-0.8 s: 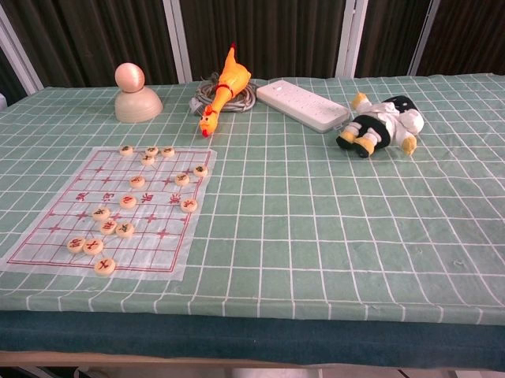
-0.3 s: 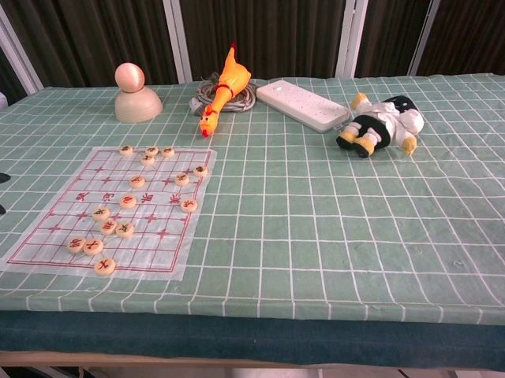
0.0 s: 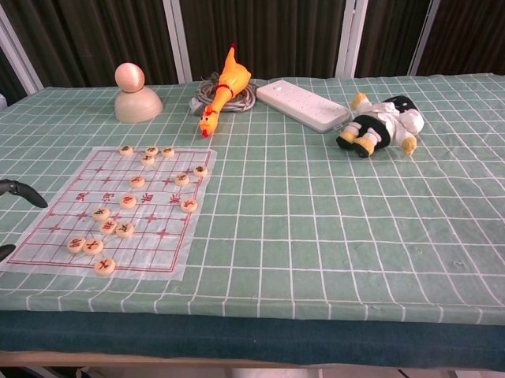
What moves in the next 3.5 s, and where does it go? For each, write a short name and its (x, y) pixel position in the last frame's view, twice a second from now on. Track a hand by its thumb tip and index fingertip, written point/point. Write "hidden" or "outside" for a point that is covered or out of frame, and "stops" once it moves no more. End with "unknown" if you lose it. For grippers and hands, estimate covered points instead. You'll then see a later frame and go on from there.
wooden xiangqi piece with red general character: (77, 245) (77, 245) (77, 245) (76, 246) (76, 246) (69, 252) (71, 258) (73, 261)
robot hand: (15, 246)/(47, 206) (48, 248)/(70, 221) (68, 251)/(85, 231) (71, 254)/(87, 236) (75, 254)/(87, 240) (67, 261)/(81, 245) (68, 268)/(83, 250) (60, 263)/(82, 234)

